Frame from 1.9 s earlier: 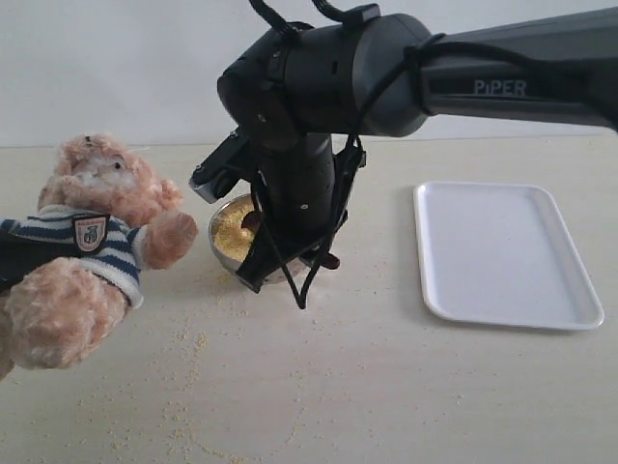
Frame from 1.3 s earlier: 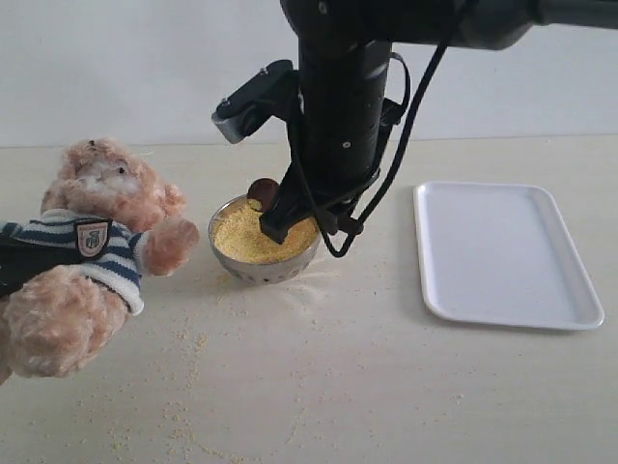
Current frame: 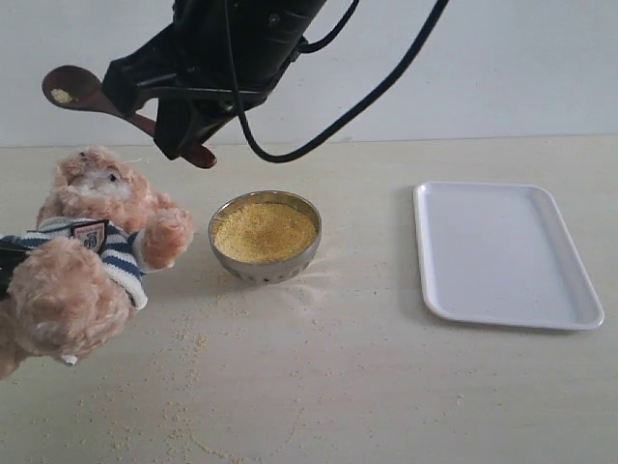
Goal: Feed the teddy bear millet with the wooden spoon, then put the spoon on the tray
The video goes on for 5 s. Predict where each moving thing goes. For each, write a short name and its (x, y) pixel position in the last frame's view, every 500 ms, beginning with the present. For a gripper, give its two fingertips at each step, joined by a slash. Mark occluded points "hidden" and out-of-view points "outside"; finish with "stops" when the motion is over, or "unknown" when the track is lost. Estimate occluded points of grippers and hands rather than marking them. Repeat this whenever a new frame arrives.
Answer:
teddy bear in striped shirt: (75, 260) (75, 257) (75, 256) (75, 256) (75, 253) (75, 249) stops
dark wooden spoon: (126, 116) (126, 163) (140, 156) (149, 155) (202, 123) (292, 95) (295, 145) (299, 195) (299, 218) (290, 235) (293, 236)
robot's left gripper: (85, 286)/(91, 261) (87, 282)/(92, 257) (88, 282)/(93, 257) (88, 281)/(93, 256) (88, 281)/(93, 256) (87, 276)/(91, 251) stops
robot's right gripper: (162, 147)/(179, 140) (170, 189)/(181, 176) (187, 177)/(193, 161) (193, 168)/(195, 149) (206, 164)/(210, 145) (322, 119)/(332, 107) (353, 199)/(360, 187) (331, 204)/(333, 189) (328, 228)/(331, 214) (319, 246)/(323, 232) (321, 252)/(326, 238)

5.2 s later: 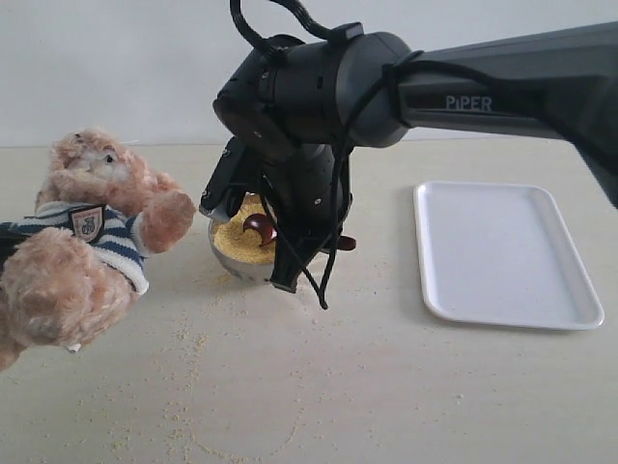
dark wooden spoon: (295, 236) (295, 237) (291, 233) (288, 220) (293, 209) (291, 196) (256, 170) (188, 162) (145, 157) (152, 151) (142, 158)
robot's right gripper: (324, 250)/(329, 236) (324, 249)/(329, 235) (316, 257)/(322, 244) (311, 244)/(318, 230) (323, 247)/(332, 236) (324, 215)/(335, 207) (289, 190)/(301, 185) (207, 187)/(220, 181) (188, 188)/(198, 175) (198, 177)/(206, 162) (195, 173)/(198, 155)

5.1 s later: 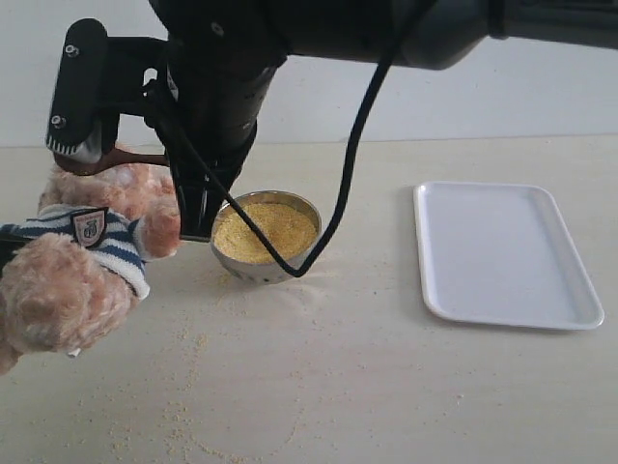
teddy bear in striped shirt: (75, 251) (75, 249) (75, 247) (74, 246) (74, 246) (71, 244) (71, 245) (74, 254) (77, 262) (77, 266) (79, 286)
dark wooden spoon: (140, 160) (159, 156) (196, 161) (362, 24) (543, 69) (512, 201) (504, 213) (496, 216) (491, 222) stops
robot's left gripper: (88, 274)/(92, 251) (88, 273)/(92, 249) (88, 272)/(91, 248) (86, 268)/(90, 244) (86, 268)/(90, 244) (86, 266)/(91, 244) (81, 255)/(87, 236) (79, 248)/(88, 236) (89, 267)/(96, 254) (84, 268)/(93, 255) (72, 290)/(85, 277)
robot's right gripper: (198, 173)/(200, 154) (215, 170)/(219, 152) (239, 182)/(246, 165) (391, 21)/(408, 11) (559, 129)/(577, 124) (527, 258)/(544, 255) (516, 256)/(532, 253) (507, 268)/(522, 264) (502, 262)/(517, 259) stops

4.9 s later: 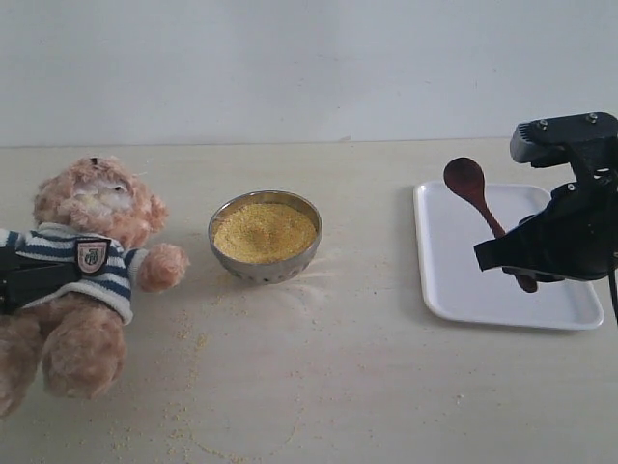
teddy bear in striped shirt: (75, 281) (93, 306) (107, 313) (118, 315) (125, 319) (127, 314) stops
dark wooden spoon: (490, 221) (490, 229) (490, 230) (489, 231) (487, 232) stops
robot's left gripper: (75, 284)/(88, 272) (107, 307)/(123, 297) (104, 305)/(120, 295) (94, 310)/(134, 286) (109, 308)/(148, 274) (77, 325)/(128, 292) (10, 288)/(66, 253) outside outside stops
robot's right gripper: (501, 262)/(516, 259) (500, 266)/(515, 264) (500, 269)/(515, 266) (500, 270)/(515, 267) (497, 271)/(513, 269) (497, 272)/(512, 270) (495, 271)/(511, 269) (492, 269)/(507, 268) (491, 276)/(506, 275) (491, 268)/(507, 267) (491, 269)/(507, 268)

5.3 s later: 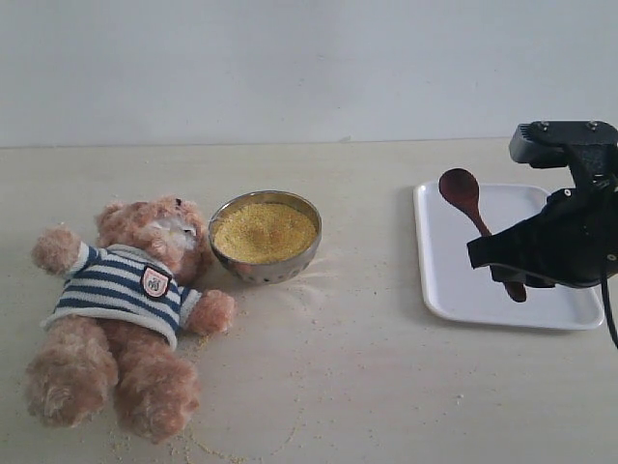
dark wooden spoon: (483, 231) (482, 231) (482, 229) (482, 231) (482, 240) (481, 254) stops
robot's right gripper: (491, 269)/(506, 268) (491, 270)/(506, 269) (490, 269)/(505, 268) (504, 253)/(520, 252) (487, 285)/(501, 284) (488, 283)/(502, 281) (488, 286)/(501, 284) (488, 286)/(501, 285) (488, 289)/(501, 287) (483, 291)/(508, 288) (596, 106)/(598, 106)

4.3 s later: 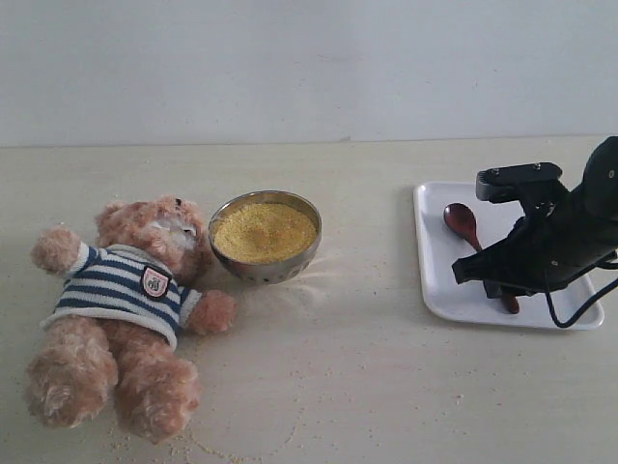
robot's right gripper: (483, 290)/(507, 287) (507, 200)/(513, 200) outside outside outside outside stops

